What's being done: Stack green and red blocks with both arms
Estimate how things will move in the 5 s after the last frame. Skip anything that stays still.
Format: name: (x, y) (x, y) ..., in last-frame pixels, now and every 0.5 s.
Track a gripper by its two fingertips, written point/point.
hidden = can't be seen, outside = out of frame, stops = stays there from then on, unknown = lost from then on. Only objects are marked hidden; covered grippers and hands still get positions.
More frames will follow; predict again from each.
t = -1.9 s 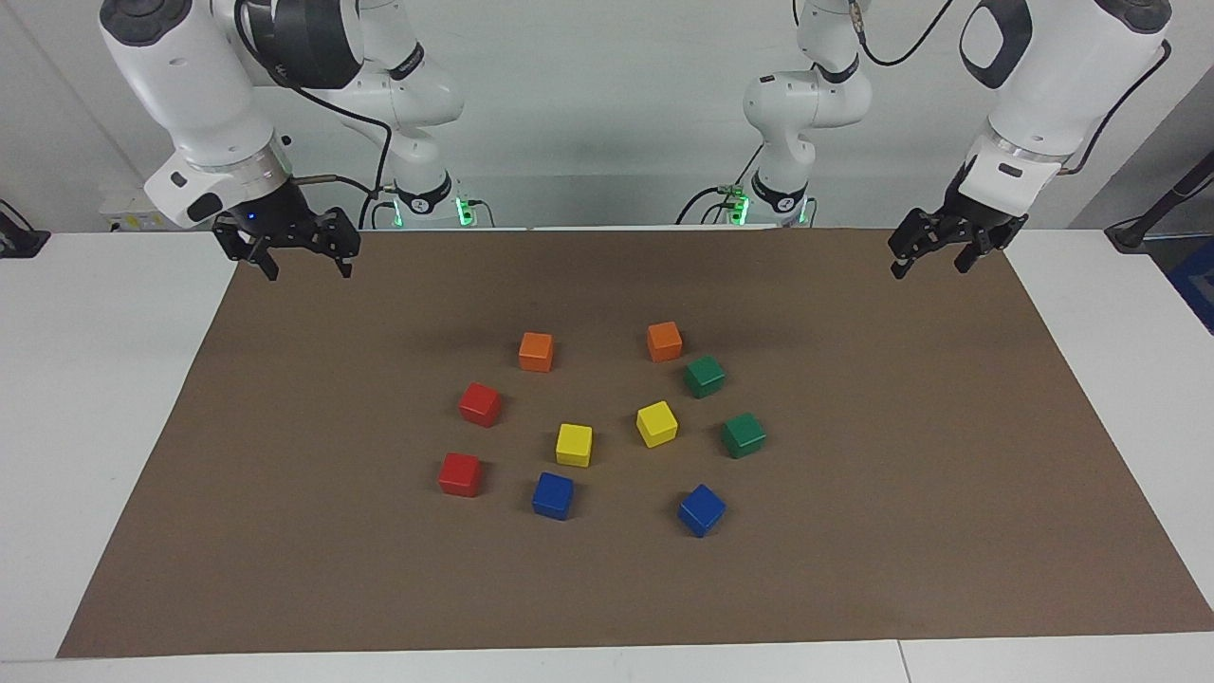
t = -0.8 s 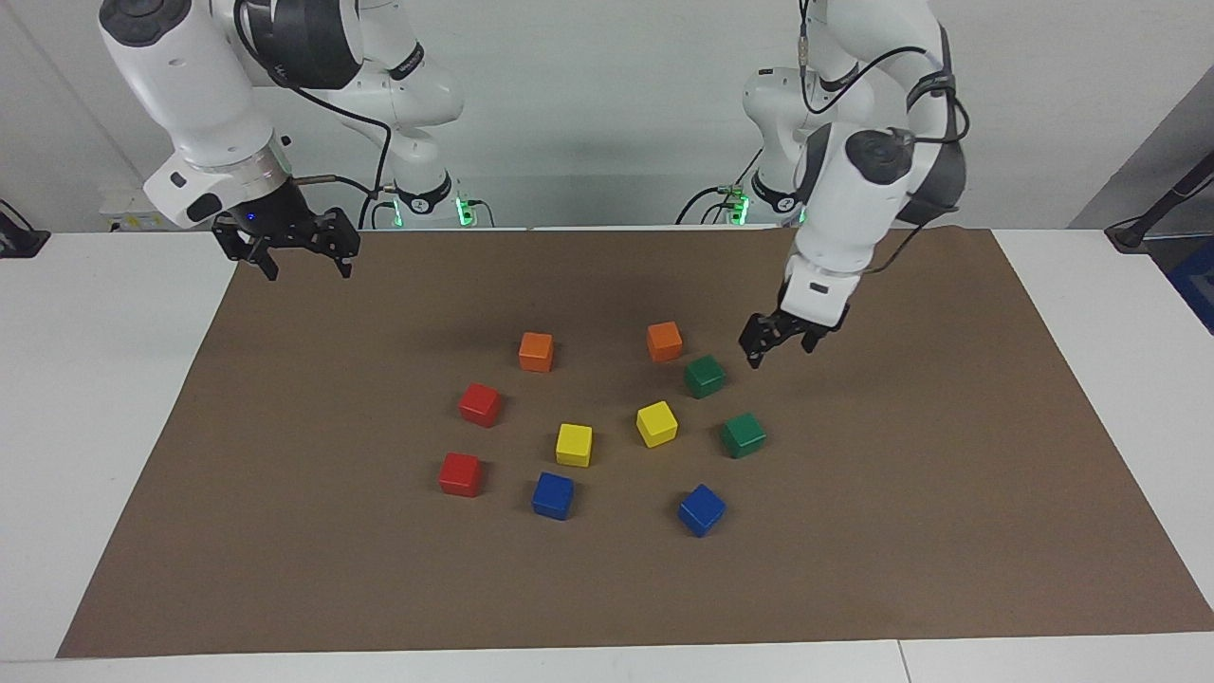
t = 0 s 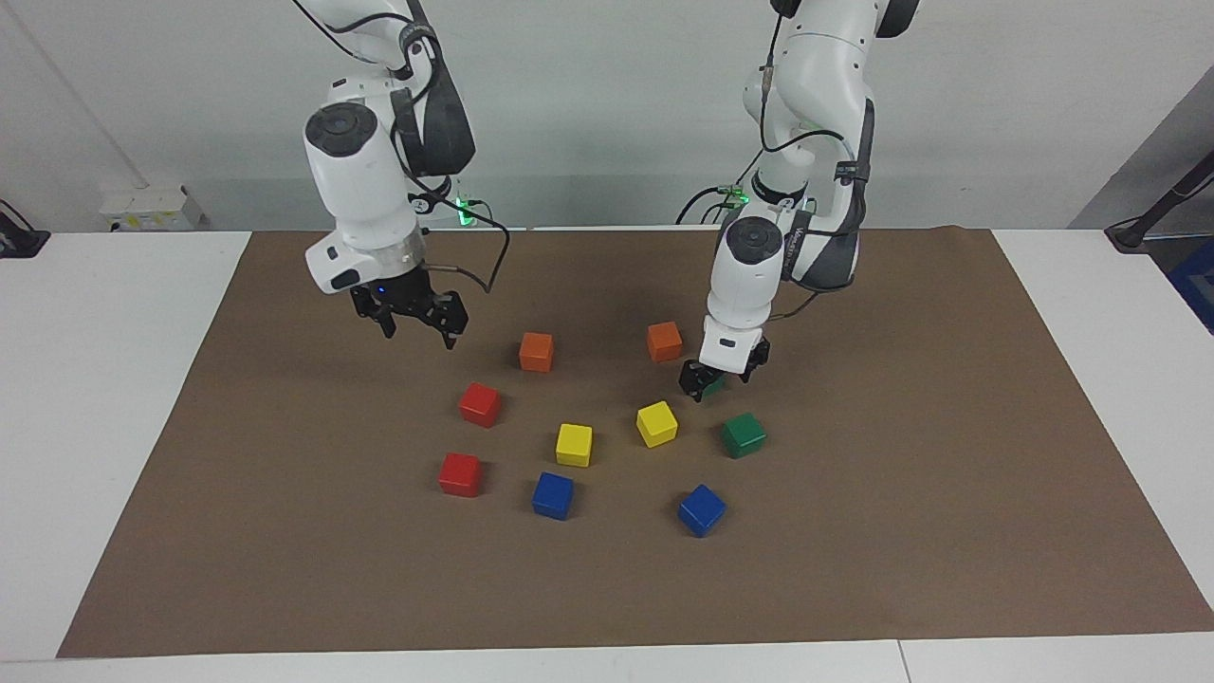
green block: (704, 376) (706, 378) (779, 377) (857, 390) (897, 397) stops
green block: (742, 434) (742, 434) (742, 434) (742, 434) (742, 434) (742, 434) (742, 434) (745, 436) (760, 431) (902, 381) (914, 381)
red block: (480, 404) (480, 404) (480, 404) (480, 404) (480, 404) (425, 391) (340, 384) (319, 403) stops
robot's left gripper: (697, 399)/(740, 381) (694, 396)/(725, 381) (812, 388)/(839, 381) (891, 404)/(920, 402) (881, 411)/(918, 409) (841, 429)/(889, 412) (750, 461)/(794, 439) (731, 458)/(774, 438) (745, 448)/(769, 435) (891, 390)/(922, 385) (899, 389)/(930, 389)
robot's right gripper: (392, 334)/(448, 344) (443, 389)/(492, 405) (451, 398)/(498, 412) (457, 404)/(504, 418) (467, 412)/(497, 422) (440, 403)/(469, 409) (309, 386)/(339, 389) (309, 412)/(338, 417) (294, 412)/(342, 419) (295, 399)/(352, 404) (397, 424)/(453, 436)

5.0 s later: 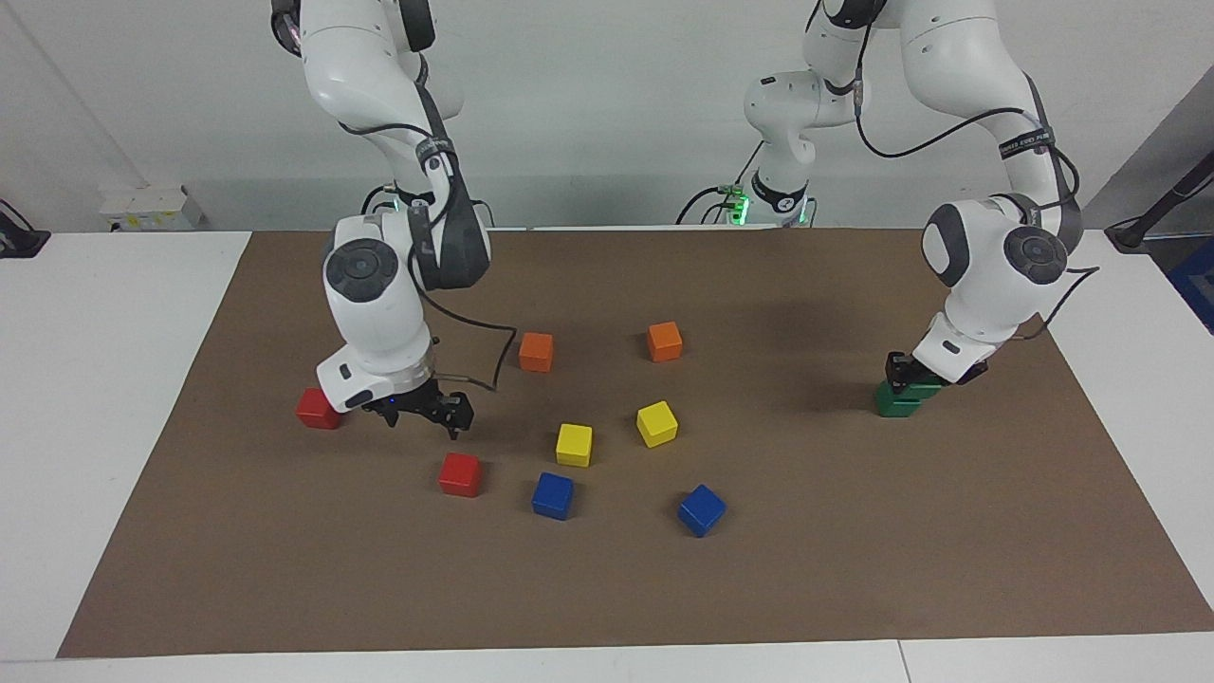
red block: (459, 474) (459, 474) (459, 474) (459, 474) (389, 436) (320, 399) (311, 395) stops
robot's left gripper: (899, 389)/(930, 389) (893, 393)/(923, 393) (894, 394)/(924, 394) (886, 391)/(936, 391) (907, 359)/(964, 358) (926, 294)/(987, 291) (927, 286)/(987, 281) (919, 287)/(980, 283) (926, 281)/(988, 277) (935, 257)/(999, 252) (929, 256)/(994, 252)
robot's right gripper: (395, 423)/(452, 435) (430, 475)/(484, 488) (436, 486)/(488, 499) (446, 484)/(479, 491) (414, 470)/(446, 475) (294, 395)/(325, 399) (300, 406)/(331, 410) (300, 405)/(332, 410) (271, 353)/(329, 358) (280, 281)/(345, 279) (279, 277)/(345, 274)

